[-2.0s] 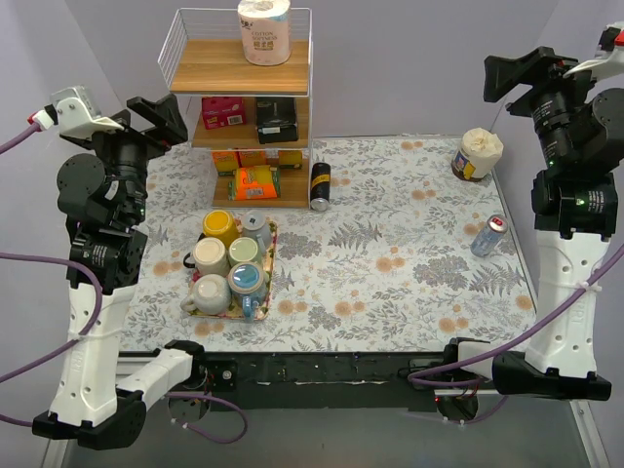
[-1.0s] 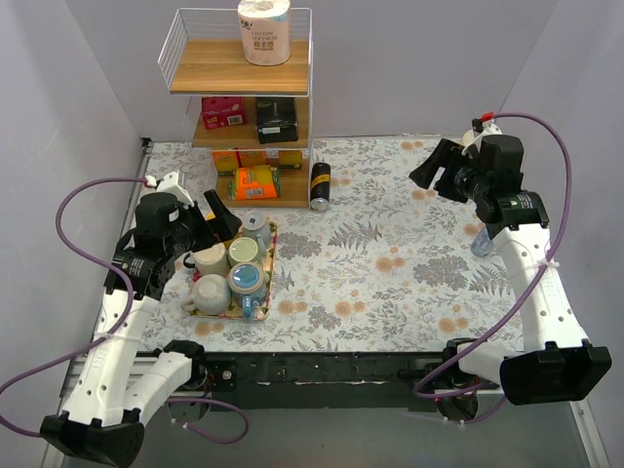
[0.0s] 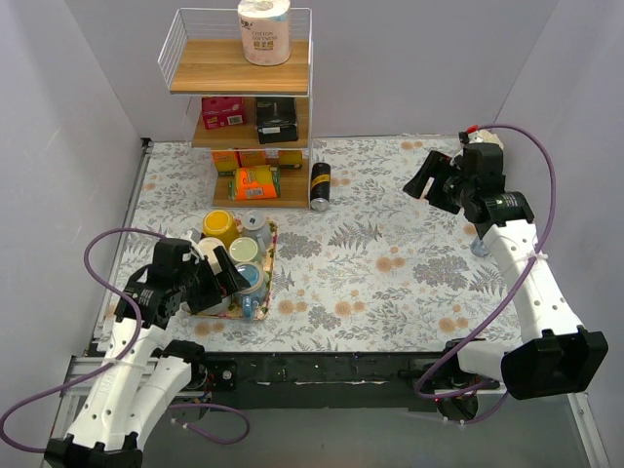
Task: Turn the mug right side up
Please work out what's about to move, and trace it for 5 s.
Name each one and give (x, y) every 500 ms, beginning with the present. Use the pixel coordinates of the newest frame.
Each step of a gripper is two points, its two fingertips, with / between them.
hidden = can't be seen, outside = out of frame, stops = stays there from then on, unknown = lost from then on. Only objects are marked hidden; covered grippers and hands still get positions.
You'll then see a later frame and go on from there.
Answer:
blue patterned mug: (248, 285) (248, 285) (248, 285) (248, 285) (248, 285) (248, 285) (265, 282) (307, 239) (341, 190) (363, 181) (367, 179)
robot's left gripper: (222, 299)/(249, 283) (234, 301)/(261, 290) (236, 305)/(261, 296) (244, 306)/(262, 301) (246, 306)/(257, 303) (250, 306)/(257, 304) (259, 290)/(267, 287) (292, 240)/(300, 239) (332, 196)/(339, 194) (351, 189)/(358, 186) (357, 185)/(363, 181)
robot's right gripper: (405, 187)/(428, 196) (405, 189)/(428, 198) (405, 190)/(427, 200) (405, 191)/(427, 200) (406, 195)/(428, 205) (407, 195)/(429, 205) (406, 198)/(427, 208) (386, 201)/(402, 211) (375, 212)/(382, 226) (370, 204)/(372, 221) (372, 196)/(368, 214)

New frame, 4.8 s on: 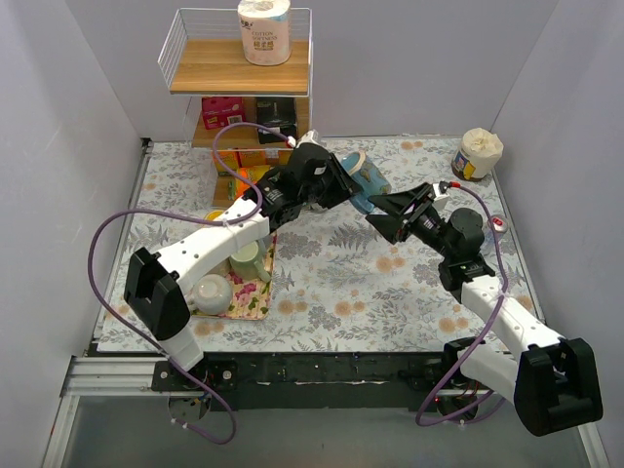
blue patterned mug: (366, 180) (370, 176) (374, 172) (372, 174) (373, 176) (372, 182) (369, 194) (364, 185) (362, 180) stops
robot's left gripper: (356, 192)/(362, 189) (361, 183)/(367, 179) (364, 190)/(369, 186) (362, 191)/(371, 183) (326, 204)/(354, 190) (275, 217)/(309, 202) (252, 234)/(287, 219) (245, 249)/(280, 232) (242, 259)/(277, 240) (240, 274)/(273, 254) (243, 276)/(273, 255)
robot's right gripper: (370, 196)/(367, 214) (371, 198)/(369, 213) (370, 192)/(368, 198) (370, 190)/(369, 193) (390, 186)/(392, 190) (387, 178)/(392, 180) (373, 201)/(378, 201) (365, 192)/(371, 192) (354, 185)/(370, 185) (349, 182)/(377, 185) (362, 185)/(392, 191)

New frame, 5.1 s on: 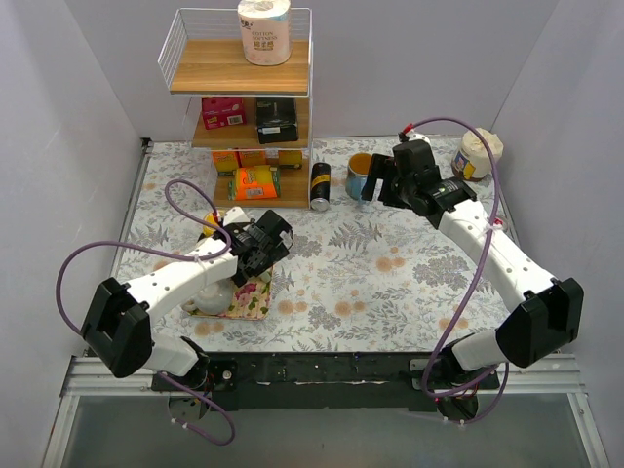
light green mug: (247, 258) hidden hidden hidden (270, 218) (307, 178) (337, 159) (344, 154) (341, 159) (397, 150) (415, 170)
robot's left gripper: (245, 275)/(274, 254) (252, 273)/(265, 262) (256, 272)/(260, 269) (254, 274)/(258, 271) (270, 237)/(274, 233) (312, 197)/(315, 195) (338, 179)/(340, 178) (345, 180)/(347, 179) (337, 183)/(352, 179) (304, 202)/(331, 191) (285, 211)/(317, 198)
robot's right gripper: (364, 192)/(394, 197) (374, 198)/(404, 205) (379, 201)/(409, 209) (380, 200)/(409, 209) (364, 200)/(390, 208) (342, 201)/(350, 207) (347, 189)/(343, 193) (344, 186)/(343, 187) (340, 190)/(340, 191) (388, 173)/(390, 174) (421, 191)/(424, 192)

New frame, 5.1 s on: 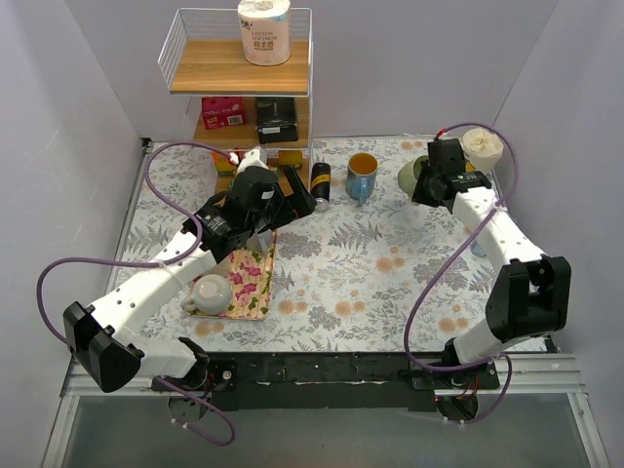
light green mug: (415, 177) (401, 177) (398, 183) stops
cream mug with black handle: (210, 257) (210, 257) (210, 257) (210, 257) (210, 257) (210, 257) (210, 257) (210, 257) (213, 257) (212, 252) (234, 229)
robot's left gripper: (282, 215)/(315, 201) (272, 221)/(306, 206) (266, 224)/(300, 208) (247, 234)/(281, 214) (218, 240)/(248, 214) (176, 263)/(188, 228) (187, 273)/(193, 242) (188, 266)/(190, 246) (194, 259)/(194, 254) (193, 250)/(194, 246) (208, 212)/(209, 208)
robot's right gripper: (416, 197)/(419, 198) (405, 192)/(408, 192) (401, 201)/(404, 201) (397, 201)/(408, 201) (395, 189)/(418, 189) (397, 192)/(421, 194) (396, 198)/(420, 200) (397, 199)/(420, 202) (398, 202)/(421, 205) (398, 202)/(421, 205) (382, 187)/(405, 190)

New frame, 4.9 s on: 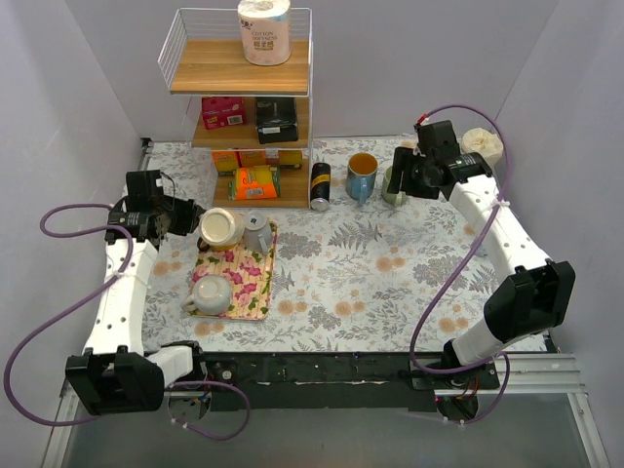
cream mug with black handle: (220, 228) (269, 231) (329, 260) (347, 256) hidden hidden hidden (423, 211) (433, 203) (434, 198) (435, 192)
robot's left gripper: (202, 215)/(203, 211) (258, 206)/(261, 204) (336, 239)/(340, 240) (355, 238)/(359, 240) (363, 237)/(367, 239) (366, 237)/(370, 239) (355, 239)/(386, 252) (317, 221)/(351, 223) (309, 226)/(343, 228) (307, 227)/(341, 227) (302, 230)/(336, 230)
robot's right gripper: (389, 190)/(412, 194) (372, 188)/(393, 192) (369, 205)/(389, 212) (361, 227)/(376, 238) (358, 231)/(369, 238) (364, 234)/(365, 235) (377, 231)/(378, 232) (430, 206)/(432, 206) (436, 201)/(438, 202) (435, 208)/(437, 208) (432, 193)/(434, 193)

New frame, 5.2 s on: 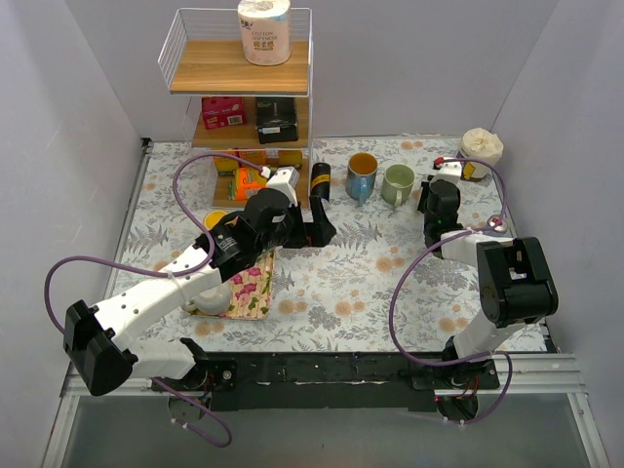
robot's left gripper: (301, 230)/(335, 229) (299, 228)/(333, 227) (296, 232)/(330, 231) (295, 231)/(328, 229) (275, 238)/(310, 230) (216, 269)/(244, 244) (233, 237)/(263, 221) (253, 238)/(282, 231) (258, 242)/(272, 237) (256, 248)/(266, 244) (254, 247)/(262, 244)
robot's right gripper: (431, 191)/(433, 191) (431, 190)/(432, 190) (419, 199)/(424, 201) (417, 210)/(429, 214) (408, 209)/(438, 219) (392, 216)/(420, 227) (384, 219)/(410, 229) (383, 223)/(408, 233) stops

